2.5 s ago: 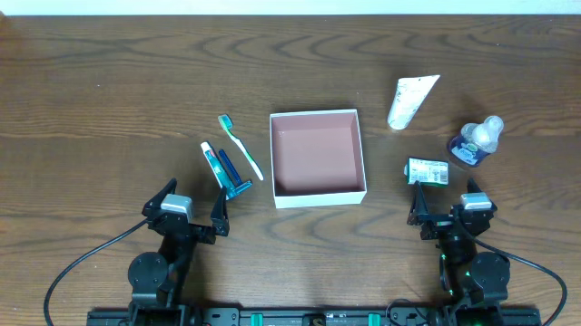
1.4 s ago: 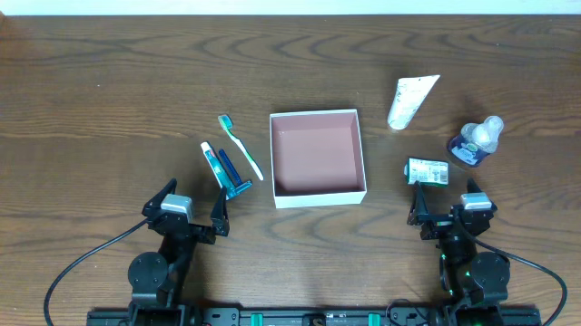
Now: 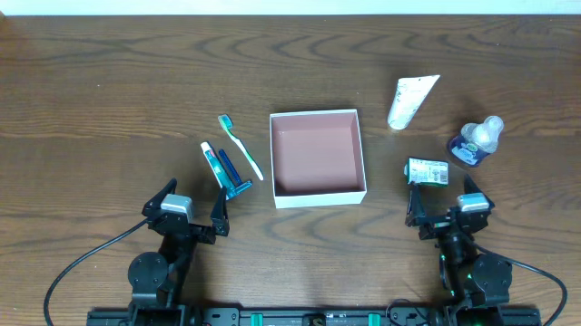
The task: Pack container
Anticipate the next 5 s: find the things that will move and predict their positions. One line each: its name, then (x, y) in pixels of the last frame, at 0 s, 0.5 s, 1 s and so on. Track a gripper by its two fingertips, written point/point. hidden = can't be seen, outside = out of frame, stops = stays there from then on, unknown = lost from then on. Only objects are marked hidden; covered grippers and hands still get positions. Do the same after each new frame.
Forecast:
white lotion tube: (410, 100) (410, 100) (410, 100) (410, 100) (410, 100) (410, 100) (412, 100) (412, 99) (413, 99) (379, 100) (335, 100)
robot's right gripper: (413, 184)/(463, 177) (415, 151)/(469, 137) (381, 86)/(423, 65) (413, 79)/(456, 93) (408, 72)/(444, 97) (406, 69)/(436, 91) (404, 81)/(424, 95) (413, 97)/(419, 99) (421, 98)/(421, 98) (401, 92)/(401, 92) (344, 105)/(344, 105)

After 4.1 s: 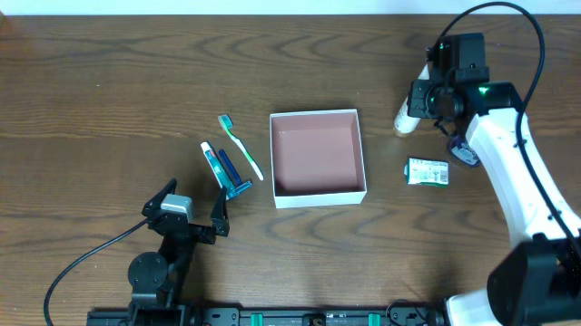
white lotion tube: (414, 101) (370, 100) (326, 100) (296, 121) hidden hidden hidden hidden hidden hidden (283, 119)
robot's right gripper: (421, 99)/(421, 99) (392, 92)/(392, 92) (332, 111)/(332, 111) (300, 125)/(300, 125) (289, 127)/(289, 127) (289, 118)/(289, 118) (279, 120)/(296, 116) (279, 119)/(296, 116) (273, 121)/(287, 119) (269, 120)/(290, 118) (302, 102)/(349, 100)

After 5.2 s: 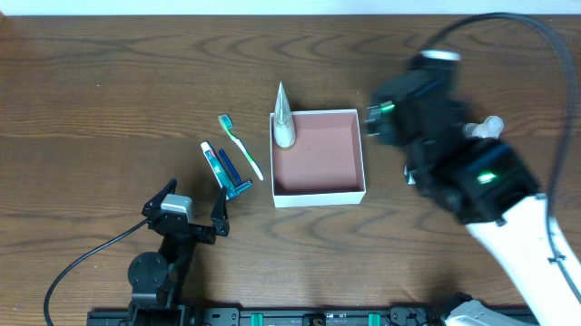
blue soap pump bottle: (475, 142) (475, 142) (475, 142) (475, 142) (473, 141) (471, 142) (469, 143) (437, 140) (385, 133) (333, 126) (319, 123)
robot's right gripper: (383, 96)/(438, 105) (490, 104)/(538, 134) (471, 121)/(519, 141) (453, 125)/(495, 137) (458, 117)/(500, 128) (469, 114)/(496, 120) (474, 117)/(484, 119) (471, 110)/(480, 112) (416, 81)/(426, 80) (332, 102)/(340, 99) (322, 103)/(329, 100)

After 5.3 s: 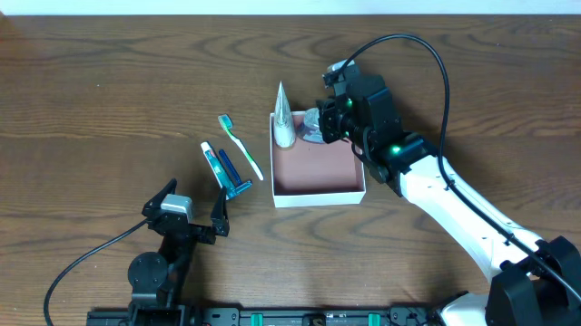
robot's right gripper: (319, 101)/(326, 99) (316, 106)/(323, 103) (313, 104)/(320, 101) (304, 100)/(323, 93) (295, 100)/(321, 89) (313, 79)/(351, 66) (437, 131)/(481, 146) (416, 166)/(458, 183) (418, 145)/(443, 180) (417, 158)/(436, 192) (420, 175)/(438, 198)

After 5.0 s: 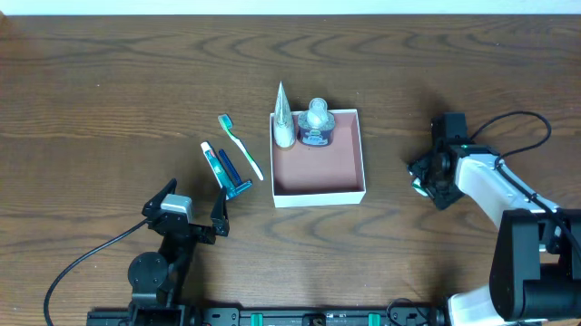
green and white soap box: (429, 176) (426, 169) (397, 137) (371, 116) (349, 123) (344, 136) (342, 142) stops
robot's left gripper: (177, 179)/(224, 190) (177, 179)/(224, 190) (177, 179)/(224, 190) (177, 179)/(224, 190) (177, 179)/(224, 190) (177, 179)/(224, 190) (177, 179)/(224, 190) (177, 179)/(224, 190) (177, 179)/(224, 190) (178, 180)/(224, 190) (175, 183)/(217, 178)
robot's right gripper: (420, 175)/(438, 198) (420, 174)/(439, 185) (387, 142)/(406, 148) (361, 123)/(375, 126) (334, 132)/(351, 140) (333, 128)/(357, 142) (331, 122)/(356, 136) (392, 101)/(422, 124) (481, 124)/(514, 159) (485, 131)/(519, 166) (486, 131)/(519, 167)

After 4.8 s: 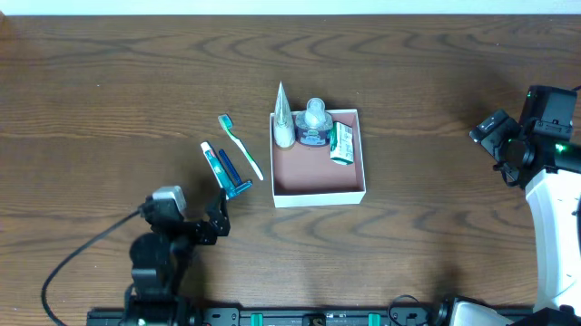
teal toothpaste tube: (218, 170) (218, 170) (218, 170) (218, 170) (218, 170) (218, 170) (217, 171) (214, 172) (211, 172) (208, 171) (244, 165)
robot's left gripper: (182, 190)/(223, 191) (176, 161)/(219, 155) (188, 170)/(228, 164) (181, 163)/(222, 152) (186, 173)/(225, 161) (185, 176)/(223, 164) (184, 178)/(222, 166) (185, 177)/(218, 166) (198, 169)/(205, 167) (205, 173)/(209, 171) (236, 151)/(240, 152)

